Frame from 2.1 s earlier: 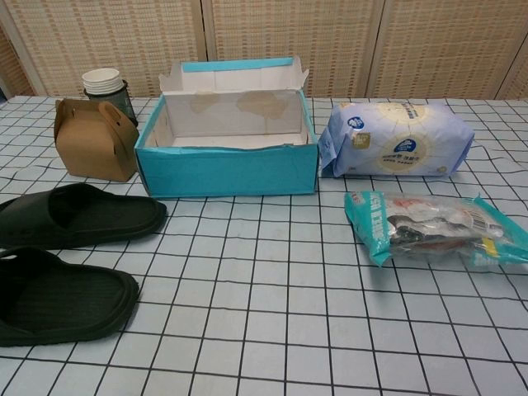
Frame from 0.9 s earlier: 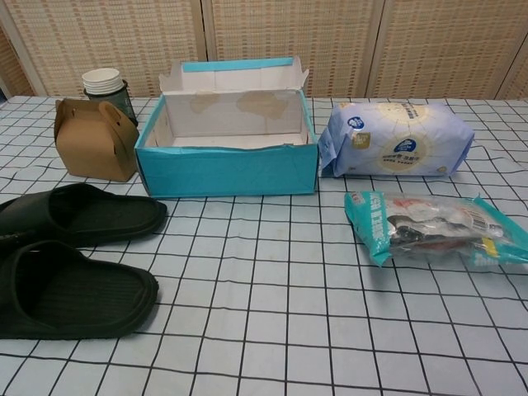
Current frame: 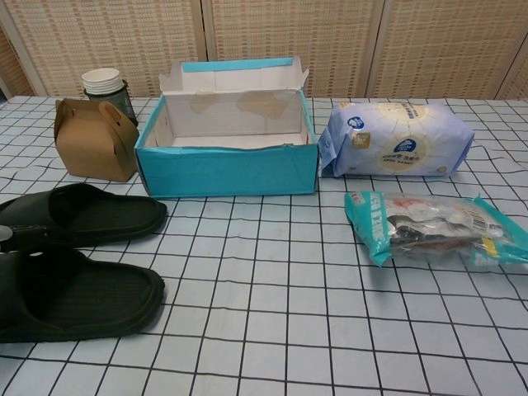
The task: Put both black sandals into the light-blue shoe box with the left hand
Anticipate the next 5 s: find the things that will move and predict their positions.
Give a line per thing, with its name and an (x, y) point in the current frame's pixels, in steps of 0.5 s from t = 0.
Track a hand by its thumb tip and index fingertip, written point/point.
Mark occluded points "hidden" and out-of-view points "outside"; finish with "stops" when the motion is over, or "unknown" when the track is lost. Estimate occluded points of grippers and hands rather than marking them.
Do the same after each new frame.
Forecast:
black sandal: (68, 295) (69, 297) (59, 287) (81, 233) (131, 141) (203, 97) (229, 87) (249, 90) (226, 122) (211, 139) (207, 145)
light-blue shoe box: (229, 136) (229, 136) (229, 136) (229, 136) (229, 136) (229, 136) (237, 133) (236, 133) (226, 134) (211, 136) (209, 137)
left robot hand: (0, 325)/(56, 233) (45, 334)/(105, 247) (51, 319)/(86, 248) (78, 260)/(109, 201) (142, 159)/(166, 111) (219, 102)/(229, 70) (255, 84)/(248, 70) (274, 89)/(267, 74) (249, 129)/(249, 109) (230, 148)/(237, 130) (229, 150)/(241, 126)

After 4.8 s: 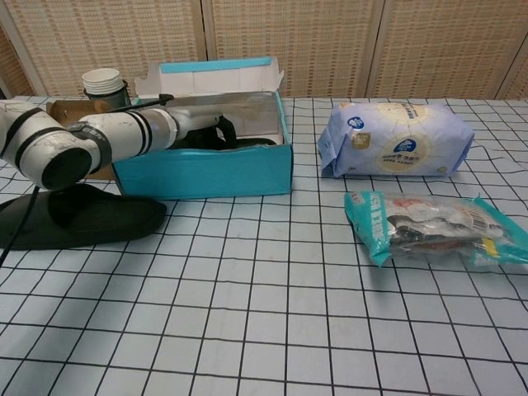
black sandal: (203, 148) (214, 139) (214, 139) (214, 139) (214, 139) (214, 139) (214, 139) (214, 139) (217, 136) (224, 130) (229, 126)
black sandal: (78, 218) (78, 219) (78, 219) (78, 219) (78, 219) (78, 219) (78, 219) (71, 218) (66, 189) (101, 120) (167, 67)
light-blue shoe box: (205, 138) (218, 135) (218, 135) (218, 135) (218, 135) (218, 135) (218, 135) (217, 135) (220, 132) (228, 127) (233, 124)
left robot hand: (223, 156)/(233, 144) (240, 139)/(256, 90) (232, 132)/(259, 72) (176, 162)/(220, 89) (27, 209)/(82, 137) (12, 232)/(64, 161) (50, 240)/(87, 174) (63, 240)/(90, 189) (51, 208)/(78, 172) (86, 140)/(113, 104) (159, 87)/(179, 50)

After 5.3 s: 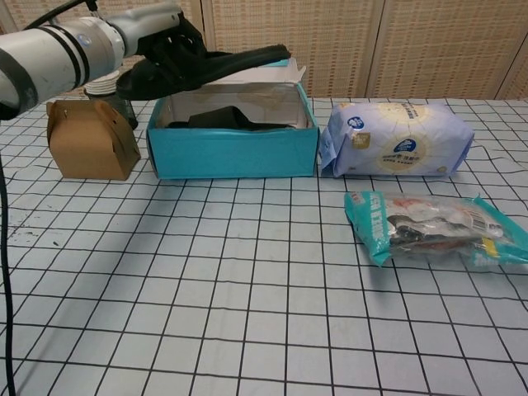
black sandal: (229, 126) (229, 127) (230, 138) (216, 141) (213, 146) (222, 154) (238, 153) (247, 153) (248, 156) (250, 160) (254, 158)
black sandal: (198, 70) (231, 101) (235, 132) (220, 140) (216, 146) (229, 153) (242, 144) (251, 140) (253, 146) (256, 153) (260, 152)
light-blue shoe box: (233, 124) (233, 124) (234, 130) (218, 132) (214, 136) (222, 144) (239, 143) (250, 144) (250, 147) (252, 149) (255, 148)
left robot hand: (194, 84)/(205, 53) (231, 111)/(235, 85) (235, 149)/(248, 130) (225, 154)/(239, 138) (221, 163)/(238, 143) (226, 171)/(245, 148) (229, 151)/(251, 120) (224, 144)/(250, 107) (224, 167)/(251, 129) (230, 189)/(257, 149) (235, 167)/(261, 125)

